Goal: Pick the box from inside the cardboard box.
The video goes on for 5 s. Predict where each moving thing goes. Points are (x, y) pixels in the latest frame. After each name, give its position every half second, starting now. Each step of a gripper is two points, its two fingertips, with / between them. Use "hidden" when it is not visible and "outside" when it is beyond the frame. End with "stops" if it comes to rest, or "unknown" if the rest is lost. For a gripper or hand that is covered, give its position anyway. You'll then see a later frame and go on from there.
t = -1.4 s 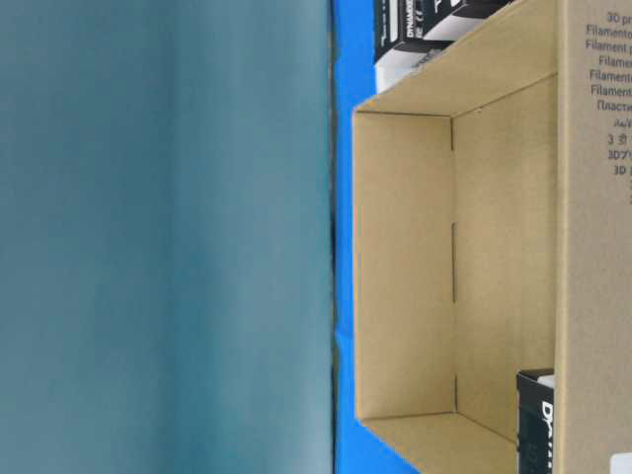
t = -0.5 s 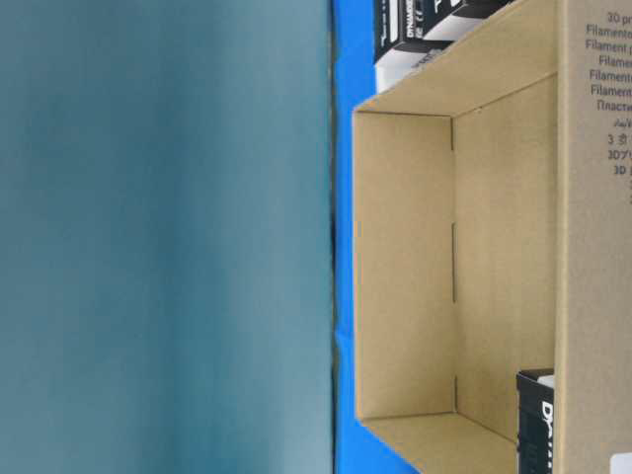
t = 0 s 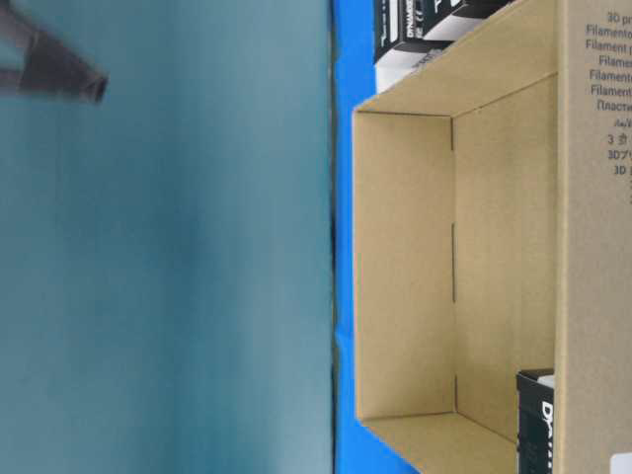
black and white Dynamixel box: (567, 436) (567, 436) (567, 436) (567, 436) (567, 436) (567, 436) (567, 436) (552, 432) (516, 418) (495, 408) (483, 401)
black robot gripper: (101, 83)/(102, 90) (201, 190)/(202, 196) (301, 297)/(303, 303) (380, 398)/(383, 405) (376, 420)/(373, 460) (487, 442)/(502, 472) (540, 418)/(569, 464) (521, 407)/(554, 456) (474, 388)/(499, 432) (448, 388)/(469, 431) (396, 401)/(405, 446)

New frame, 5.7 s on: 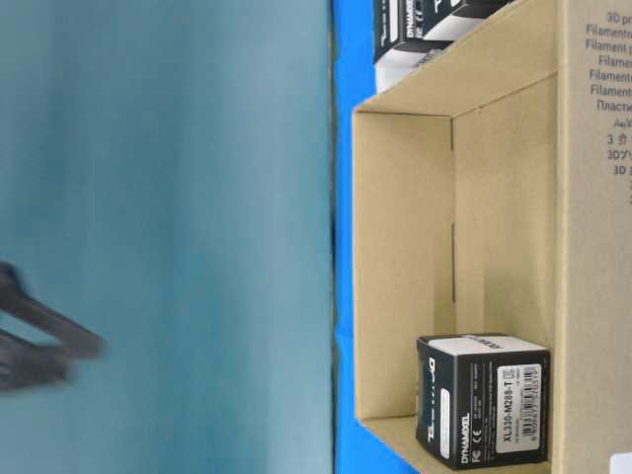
black and white Dynamixel box: (483, 401) (483, 401) (483, 401) (483, 401) (483, 401) (483, 401) (483, 401) (482, 401) (303, 377) (125, 353) (6, 316)
black robot gripper: (103, 347)/(69, 367) outside (93, 311)/(65, 330) (242, 346)/(248, 372) (372, 375)/(407, 406) (411, 378)/(452, 408) (446, 382)/(491, 411) (473, 388)/(519, 418) (290, 362)/(321, 389) (108, 336)/(122, 361) outside

